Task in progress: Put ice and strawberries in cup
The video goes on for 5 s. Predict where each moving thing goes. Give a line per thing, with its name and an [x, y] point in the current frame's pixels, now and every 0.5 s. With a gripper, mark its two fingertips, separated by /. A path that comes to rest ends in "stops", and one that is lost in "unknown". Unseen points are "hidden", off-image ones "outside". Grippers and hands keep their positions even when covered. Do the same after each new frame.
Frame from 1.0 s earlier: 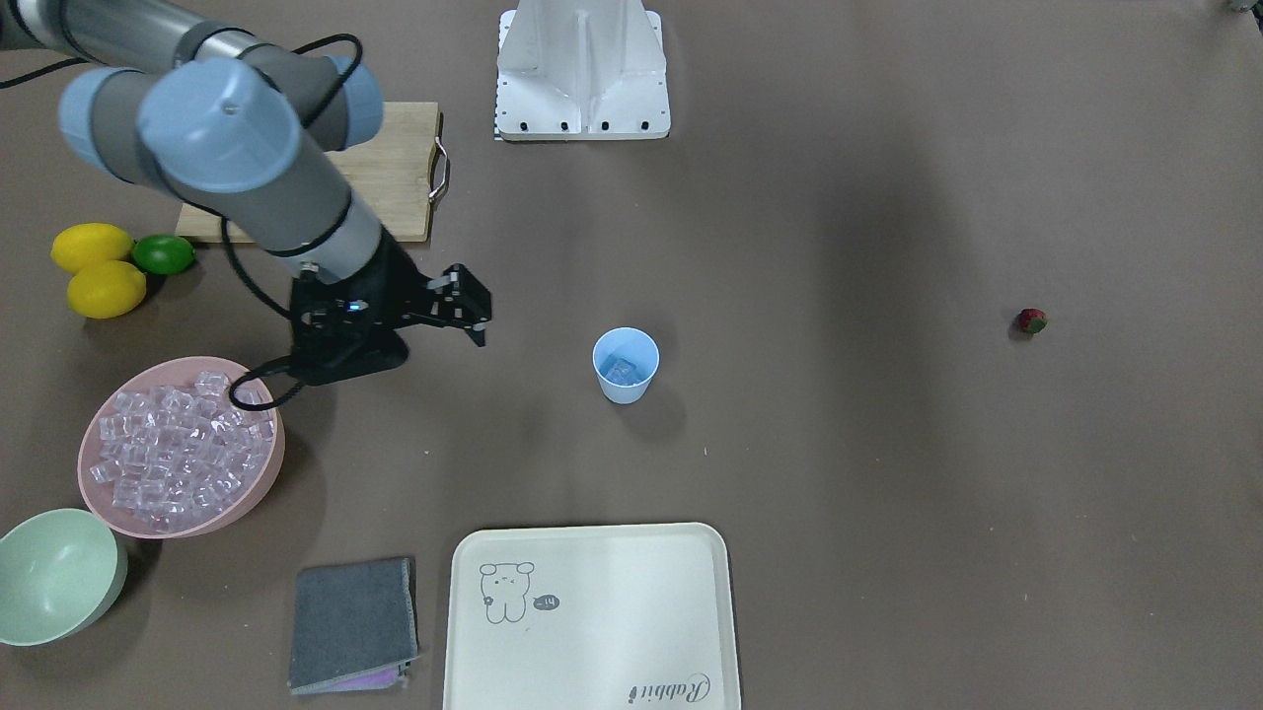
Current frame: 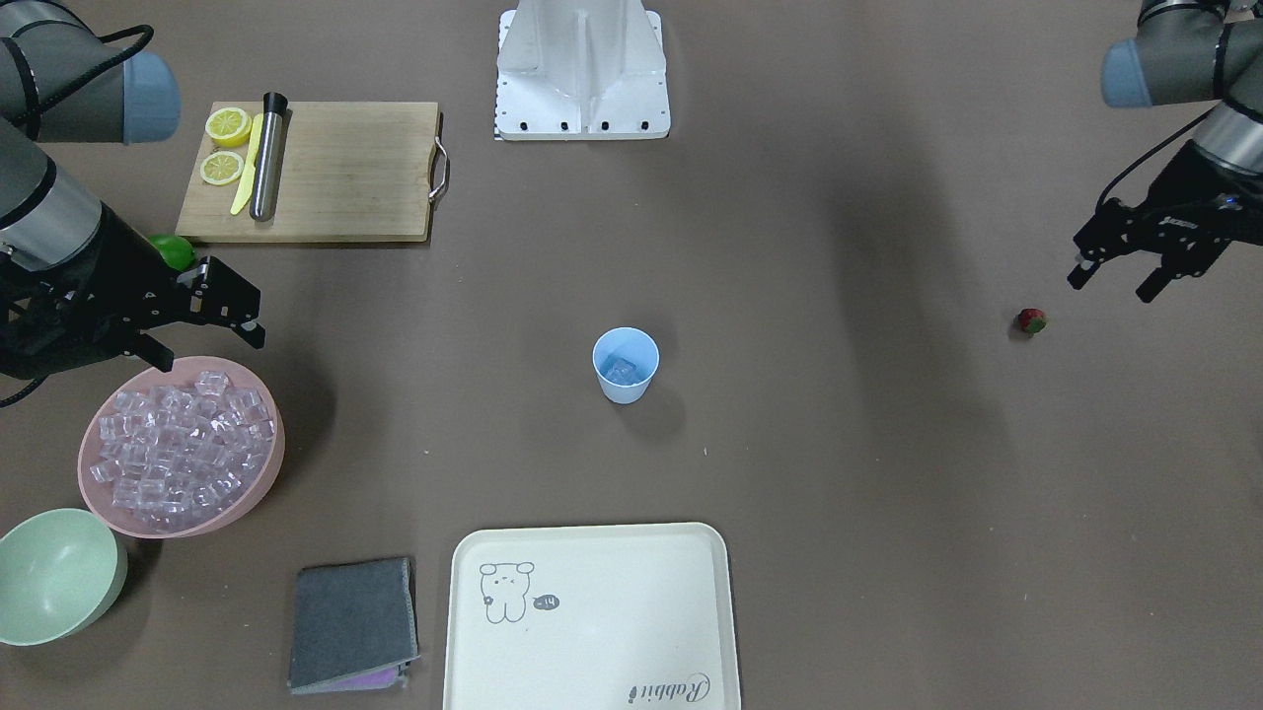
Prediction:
red strawberry: [1028, 321] [1028, 321] [1028, 321] [1035, 319] [1050, 313] [1064, 308] [969, 303] [810, 299] [728, 312] [688, 333] [648, 355]
right gripper: [1076, 286]/[1145, 300] [1051, 299]/[1118, 311] [1027, 312]/[1092, 321] [1022, 317]/[1079, 325] [1040, 312]/[1083, 321] [1057, 308]/[1086, 317] [964, 303]/[987, 313] [804, 299]/[828, 309] [718, 310]/[749, 317] [672, 328]/[714, 332] [625, 347]/[679, 346]

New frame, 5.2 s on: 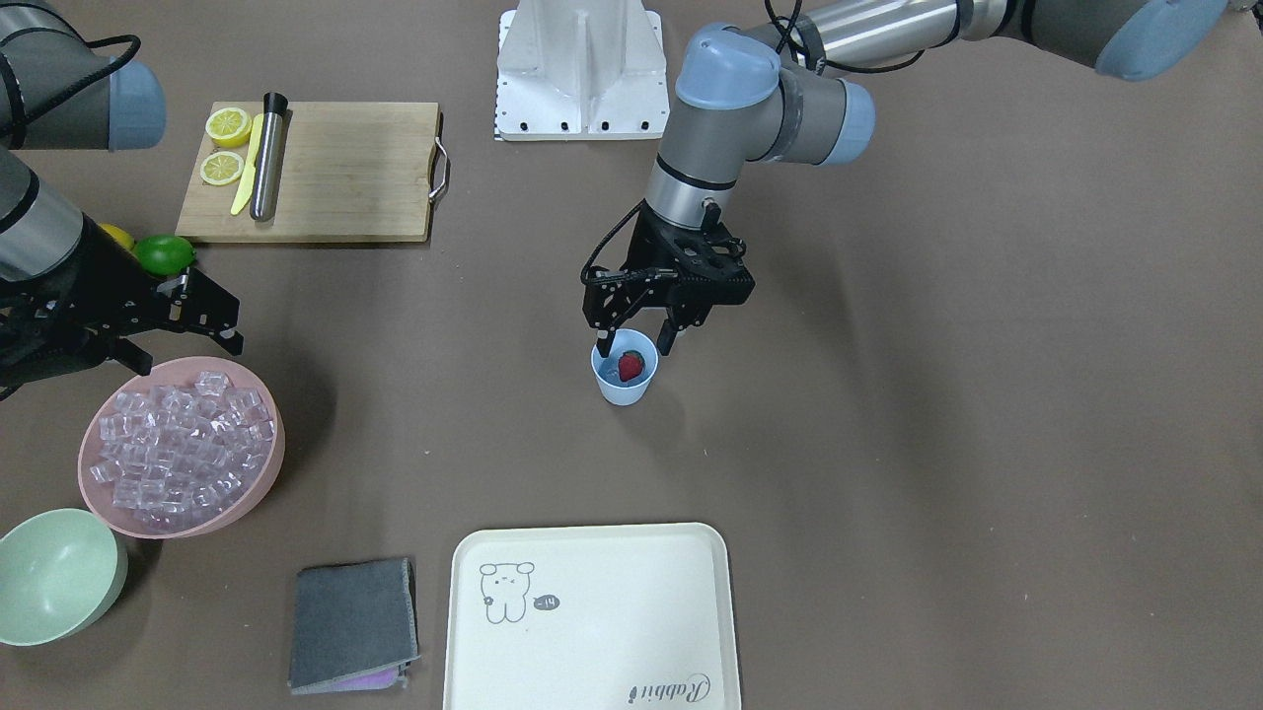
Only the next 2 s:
right gripper: [604, 355]/[663, 353] [773, 368]/[849, 365] [971, 384]/[1062, 378] outside outside

